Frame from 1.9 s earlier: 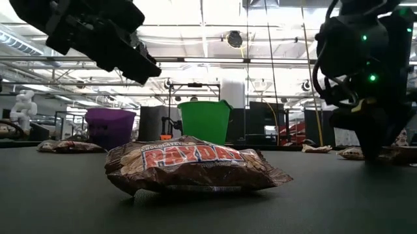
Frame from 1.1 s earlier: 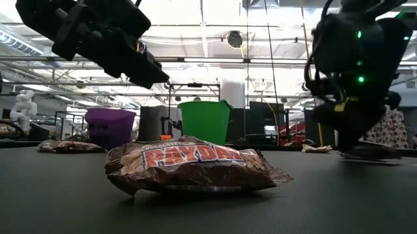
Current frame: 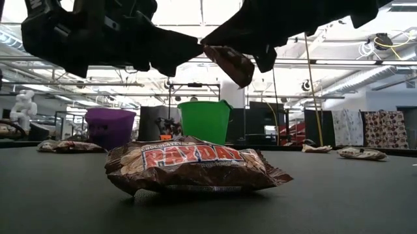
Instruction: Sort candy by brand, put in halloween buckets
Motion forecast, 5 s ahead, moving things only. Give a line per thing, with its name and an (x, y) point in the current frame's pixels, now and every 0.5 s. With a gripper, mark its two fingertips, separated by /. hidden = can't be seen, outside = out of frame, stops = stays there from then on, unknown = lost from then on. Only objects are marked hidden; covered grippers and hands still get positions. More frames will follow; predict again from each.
brown PayDay candy bar: (230, 64) (229, 65) (229, 66) (230, 67) (227, 71) (198, 79) (154, 90) (110, 101) hidden hidden hidden
left gripper: (202, 49)/(197, 40) (203, 46)/(200, 38) (204, 43)/(204, 36) (206, 46)/(206, 42) (208, 50)/(208, 47) (185, 60)/(186, 58) (148, 76)/(150, 74) (111, 91)/(114, 90) (116, 108)/(124, 101) (127, 104)/(134, 96) (113, 85)/(129, 89)
right gripper: (201, 42)/(205, 45) (202, 43)/(206, 46) (203, 43)/(207, 47) (203, 44)/(207, 47) (203, 43)/(210, 52) (204, 50)/(212, 62) (206, 62)/(213, 73) (208, 74)/(213, 85) stops

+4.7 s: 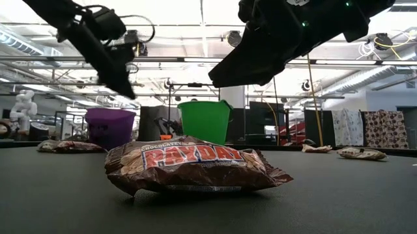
brown PayDay candy bar: (194, 166) (194, 166) (194, 166) (194, 166) (194, 166) (191, 167) (182, 169) (190, 169) (193, 169) (192, 169) (194, 165)
left gripper: (133, 99)/(135, 96) (100, 76)/(125, 85) (95, 105)/(131, 101) (107, 152)/(145, 133) (103, 154)/(156, 148) (109, 153)/(162, 148) (81, 166)/(156, 154) (111, 170)/(152, 158) (125, 172)/(152, 160) (129, 172)/(154, 161) (132, 181)/(149, 171)
right gripper: (209, 74)/(214, 86) (208, 74)/(213, 85) (208, 71)/(214, 84) (211, 65)/(217, 82) (214, 60)/(218, 79) (215, 60)/(219, 80) (215, 62)/(220, 81) (215, 62)/(220, 81) (215, 62)/(220, 81) (215, 62)/(220, 81) (217, 65)/(221, 83)

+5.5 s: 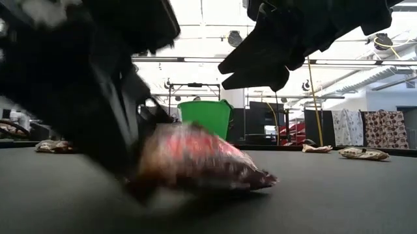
brown PayDay candy bar: (195, 161) (158, 95) (122, 79) (107, 99) (106, 111) hidden hidden hidden hidden hidden hidden
brown PayDay candy bar: (79, 147) (79, 147) (79, 147) (79, 147) (79, 147) (79, 147) (79, 147) (79, 147) (70, 146) (89, 136) (110, 114)
left gripper: (136, 190)/(145, 182) (132, 103)/(137, 98) (116, 80)/(119, 78) (106, 98)/(108, 97) (104, 102)/(107, 100) (94, 108)/(99, 105) (76, 143)/(83, 140) (96, 155)/(101, 151) (94, 155)/(98, 153) (113, 138)/(116, 136) (127, 111)/(130, 109)

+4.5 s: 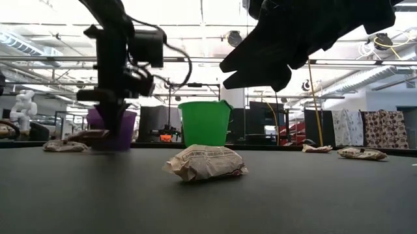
brown PayDay candy bar: (89, 136) (110, 114) (117, 105) (120, 103) (121, 109) hidden hidden hidden hidden hidden hidden
tan candy packet: (362, 154) (362, 154) (362, 154) (362, 154) (362, 154) (362, 154) (362, 154) (362, 154) (362, 154) (348, 148) (289, 118)
left gripper: (113, 138)/(116, 136) (127, 111)/(130, 109) (128, 98)/(131, 97) (126, 95)/(129, 94) (127, 99)/(129, 97) (132, 88)/(135, 85) (139, 87)/(144, 83) (127, 76)/(138, 58) (144, 84)/(148, 80) (146, 95)/(149, 92) (136, 101)/(139, 98)
right gripper: (220, 66)/(223, 84) (217, 65)/(222, 82) (216, 65)/(221, 82) (216, 65)/(221, 82) (218, 67)/(223, 82) (238, 83)/(245, 91) (294, 127)/(303, 126) (331, 137)/(344, 135) (354, 153)/(363, 149) (351, 149)/(355, 147) (291, 119)/(294, 118)

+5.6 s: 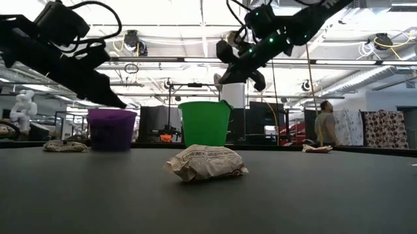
tan candy packet: (317, 149) (317, 149) (317, 149) (317, 149) (317, 149) (312, 145) (293, 130) (233, 103) hidden hidden hidden
left gripper: (124, 109)/(126, 105) (118, 119)/(120, 116) (117, 121)/(119, 118) (124, 110)/(127, 107) stops
right gripper: (218, 82)/(222, 83) (229, 91)/(236, 91) (262, 96)/(274, 93) (290, 127)/(305, 126) (293, 146)/(314, 146) (295, 142)/(307, 142) (282, 127)/(286, 126) (227, 97)/(231, 97) (210, 85)/(215, 87) (224, 60)/(232, 66) outside

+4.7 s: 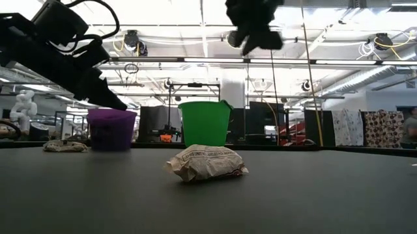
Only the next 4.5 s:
tan candy packet: hidden hidden hidden hidden hidden (393, 122) (285, 83) hidden hidden hidden
left gripper: (124, 110)/(127, 107) (124, 110)/(127, 107) (125, 110)/(128, 107) (126, 110)/(128, 107) (125, 110)/(128, 107) (125, 110)/(128, 107) (126, 109)/(129, 106) (124, 110)/(127, 107) (120, 112)/(122, 109) (114, 113)/(117, 110)
right gripper: (235, 47)/(244, 55) outside outside outside outside outside (220, 66)/(223, 65) (209, 66)/(213, 68) (190, 67)/(197, 72) (161, 54)/(168, 63)

